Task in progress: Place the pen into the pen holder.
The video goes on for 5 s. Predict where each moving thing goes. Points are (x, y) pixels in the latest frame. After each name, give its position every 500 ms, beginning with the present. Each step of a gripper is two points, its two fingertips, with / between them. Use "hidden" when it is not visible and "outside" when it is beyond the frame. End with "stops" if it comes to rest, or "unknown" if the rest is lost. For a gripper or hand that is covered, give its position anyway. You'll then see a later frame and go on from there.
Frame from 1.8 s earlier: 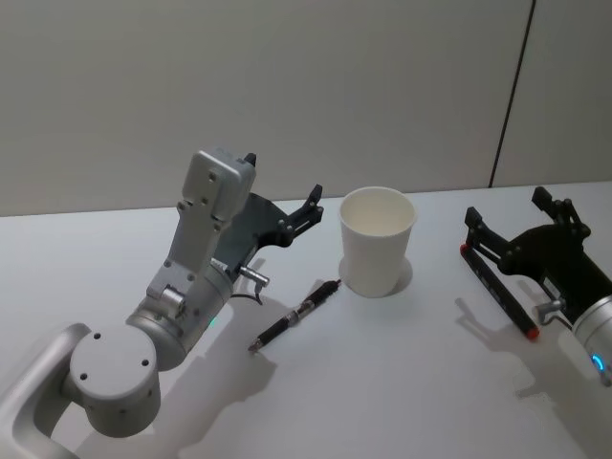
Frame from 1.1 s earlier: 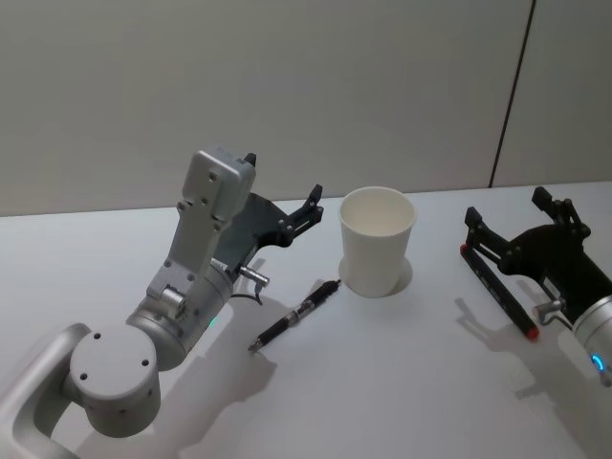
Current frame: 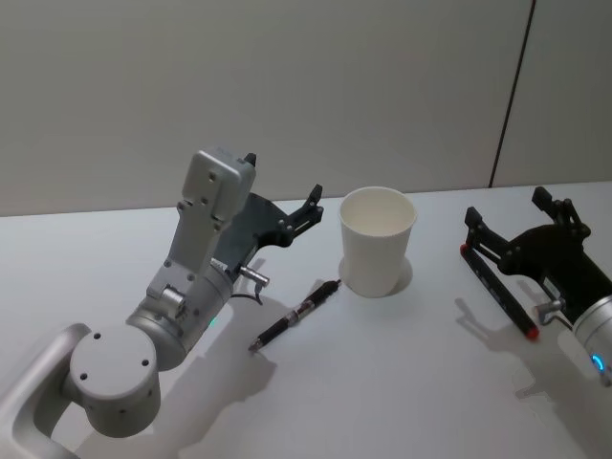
robot's right gripper: (470, 212)/(535, 192) (470, 212)/(535, 192) (470, 211)/(535, 190) (469, 216)/(530, 191) (480, 227)/(536, 202) (481, 224)/(535, 205) (467, 239)/(519, 225) (451, 254)/(501, 238) (435, 265)/(484, 247) (429, 269)/(476, 251) (429, 271)/(472, 253)

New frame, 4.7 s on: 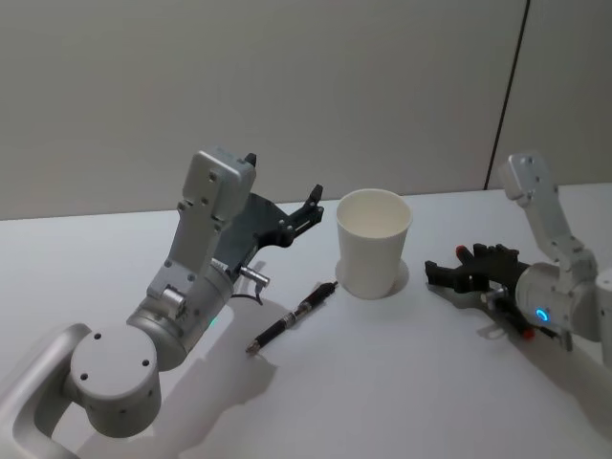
robot's right gripper: (429, 270)/(474, 252) (429, 271)/(471, 254) (430, 271)/(468, 256) (433, 271)/(466, 258) (435, 270)/(464, 259) (437, 270)/(462, 260) (440, 269)/(460, 261) (443, 268)/(458, 262) (446, 267)/(456, 263) (447, 267)/(455, 264) (441, 262)/(450, 258)

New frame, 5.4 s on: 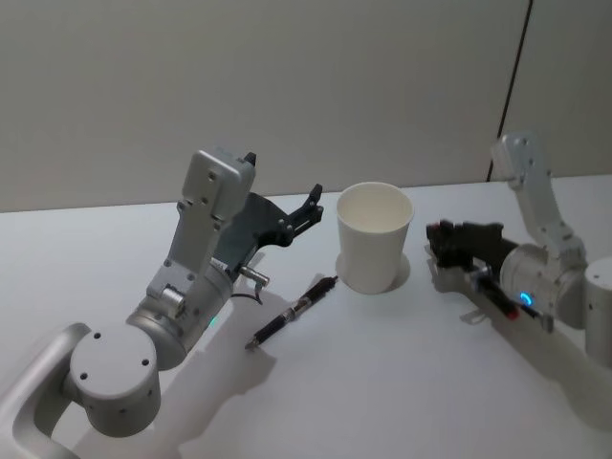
black marker with red ends: (473, 271) (475, 198) (486, 110) (469, 34) (403, 1) (383, 32) (382, 73) (376, 107) (370, 134) (370, 150) (373, 166)
robot's right gripper: (431, 229)/(440, 226) (435, 154)/(445, 150) (451, 55)/(462, 51) outside outside outside (347, 6)/(359, 1) (341, 52)/(352, 47) (334, 74)/(345, 69) (333, 93)/(344, 88) (342, 103)/(353, 98)

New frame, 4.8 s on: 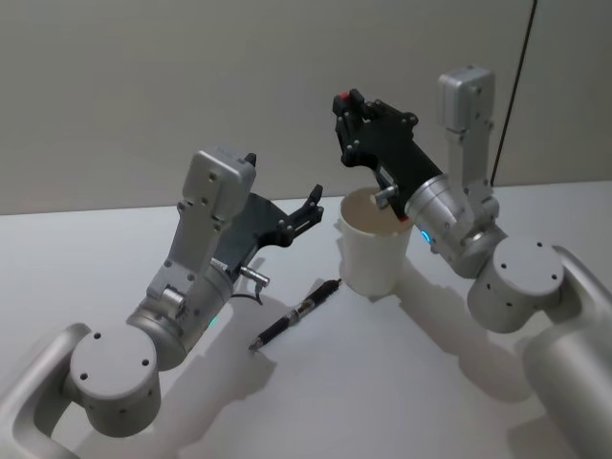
black marker with red ends: (374, 158) (372, 179) (369, 200) (367, 221) (367, 221) (366, 221) (366, 221) (368, 223) (370, 227) stops
robot's left gripper: (254, 161)/(315, 192) (254, 161)/(315, 192) (254, 161)/(315, 192) (254, 161)/(315, 192) (254, 161)/(315, 192) (254, 161)/(315, 192) (254, 161)/(315, 192) (256, 165)/(317, 197) (278, 210)/(334, 245) (261, 260)/(314, 295) (247, 278)/(301, 312)
robot's right gripper: (339, 99)/(349, 95) (343, 110)/(353, 105) (340, 118)/(353, 112) (325, 125)/(365, 108) (317, 130)/(374, 106) (359, 111)/(421, 84) (423, 145)/(485, 116) (446, 215)/(503, 188) (458, 292)/(509, 267) (466, 333)/(515, 309) (468, 341)/(517, 316)

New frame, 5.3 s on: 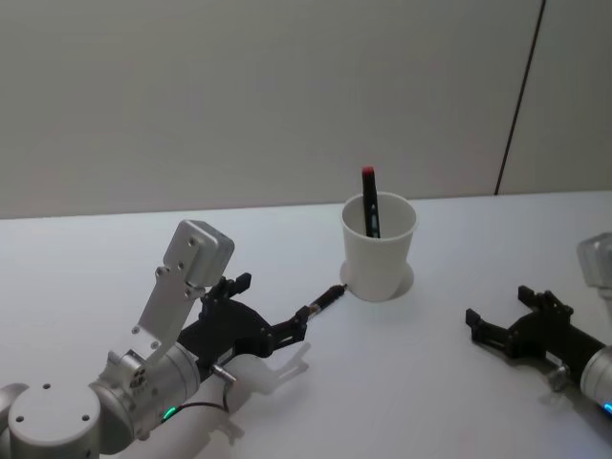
robot's left gripper: (249, 282)/(303, 315) (254, 281)/(308, 315) (255, 269)/(310, 304) (259, 262)/(314, 296) (268, 259)/(321, 295) (271, 260)/(324, 296) (273, 255)/(326, 292) (278, 263)/(331, 302) (280, 281)/(332, 319) (268, 290)/(322, 322) (262, 301)/(316, 332)
robot's right gripper: (471, 327)/(521, 302) (481, 280)/(536, 253) (490, 197)/(553, 168) (501, 117)/(575, 85) (499, 132)/(571, 100) (489, 189)/(553, 160) (486, 222)/(546, 195) (491, 215)/(552, 187) (492, 212)/(554, 184) stops

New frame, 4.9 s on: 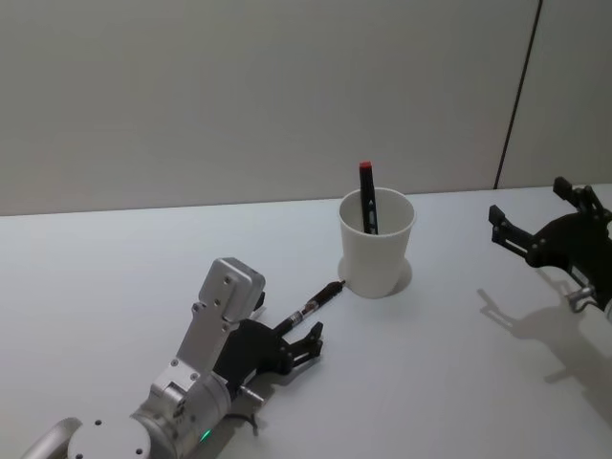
black and silver ballpoint pen: (298, 316) (298, 316) (298, 316) (298, 316) (298, 316) (298, 316) (298, 316) (298, 318) (290, 307) (279, 289) (267, 270)
robot's left gripper: (263, 299)/(317, 330) (261, 305)/(314, 336) (261, 308)/(313, 339) (260, 309)/(313, 340) (256, 310)/(310, 339) (257, 312)/(311, 340) (263, 315)/(311, 339) (276, 322)/(299, 333) (282, 327)/(290, 331) (282, 327)/(290, 331) (265, 298)/(273, 302)

